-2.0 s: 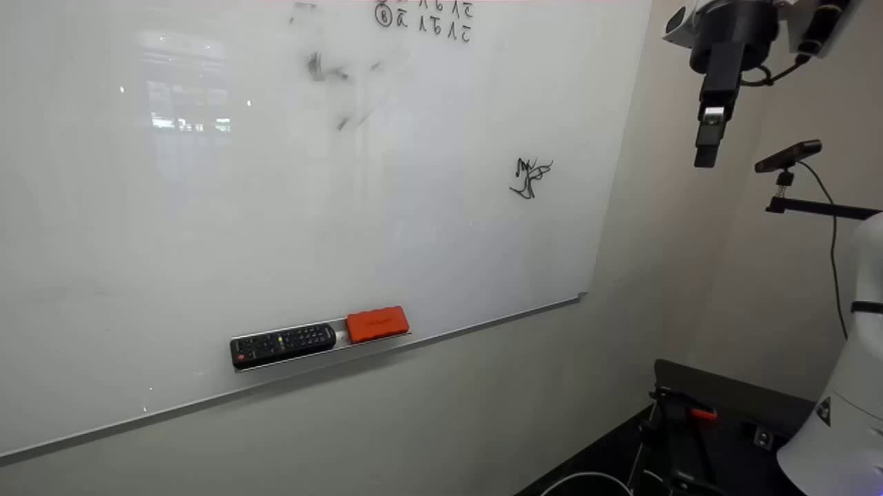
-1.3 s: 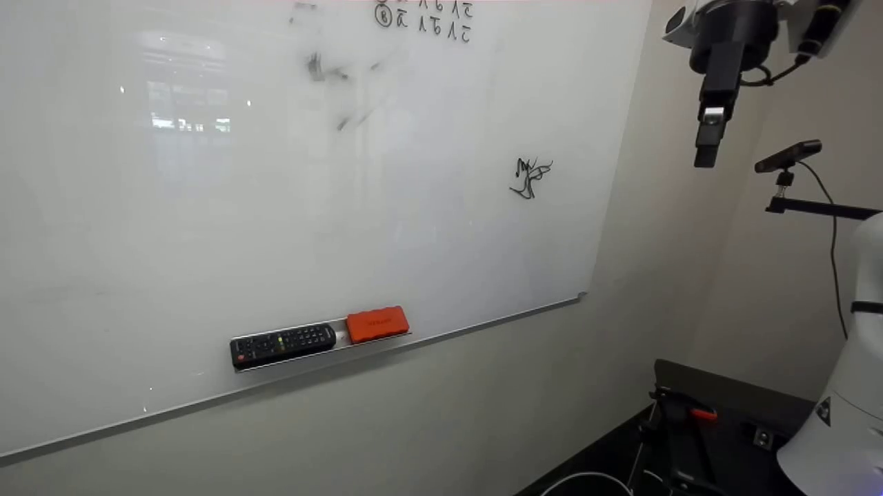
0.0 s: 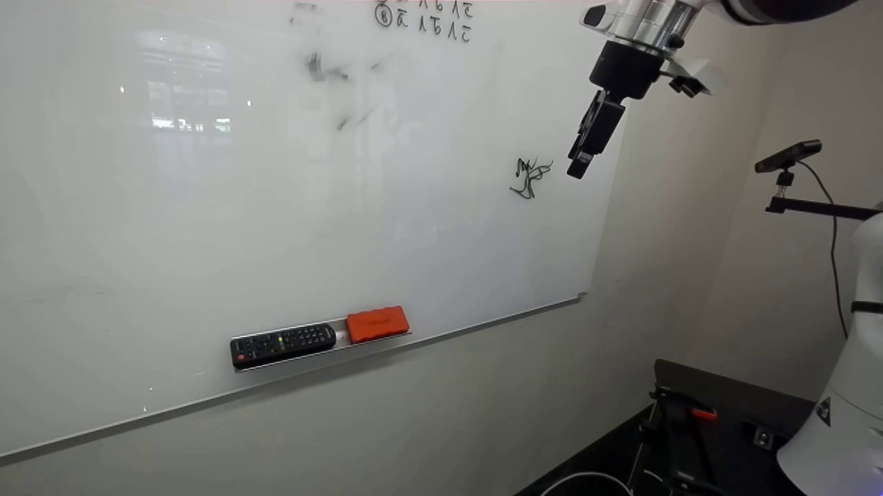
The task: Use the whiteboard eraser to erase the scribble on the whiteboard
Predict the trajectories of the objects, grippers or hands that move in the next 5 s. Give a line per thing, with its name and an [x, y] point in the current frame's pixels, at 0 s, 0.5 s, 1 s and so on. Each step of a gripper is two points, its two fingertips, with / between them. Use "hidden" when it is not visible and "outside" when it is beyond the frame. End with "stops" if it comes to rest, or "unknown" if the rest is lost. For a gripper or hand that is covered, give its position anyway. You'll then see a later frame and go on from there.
gripper: [572, 159]/[572, 174] [531, 187]/[539, 219] [479, 226]/[498, 266] [463, 235]/[484, 275] [456, 254]/[478, 293] [426, 277]/[446, 316] [405, 285]/[418, 325] [392, 293]/[400, 329] [388, 299]/[395, 334] [385, 301]/[391, 336] [379, 304]/[386, 339]

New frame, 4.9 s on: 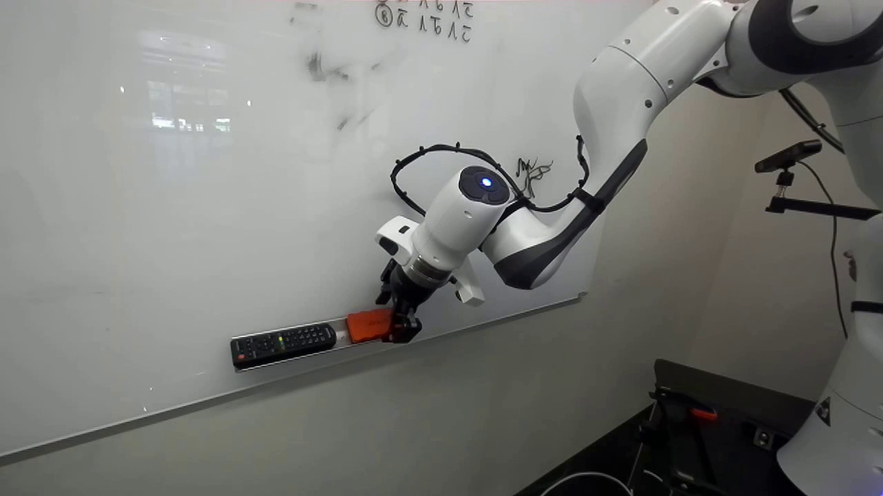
orange whiteboard eraser: [377, 324] [377, 324] [377, 324] [377, 324] [376, 325] [376, 324] [394, 322] [421, 303] [448, 272] [476, 242] [493, 211]
gripper: [380, 304]/[387, 338] [376, 304]/[385, 338] [374, 305]/[383, 336] [373, 307]/[381, 337] [373, 312]/[380, 336] [372, 312]/[380, 335] [386, 309]/[395, 333] [421, 301]/[432, 328] [455, 257]/[461, 285] [480, 221]/[482, 249] [483, 207]/[483, 234]

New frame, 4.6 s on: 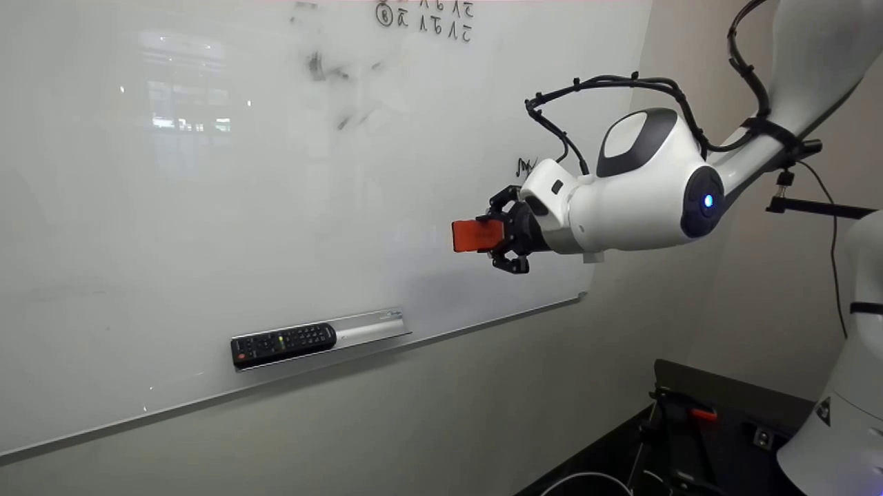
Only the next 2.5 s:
orange whiteboard eraser: [481, 236] [496, 205] [511, 174] [521, 152] [520, 154] [527, 161]
gripper: [480, 223]/[481, 251] [486, 194]/[485, 221] [517, 151]/[511, 175] [518, 142]/[518, 166] [518, 144]/[518, 168] [524, 151]/[524, 174]

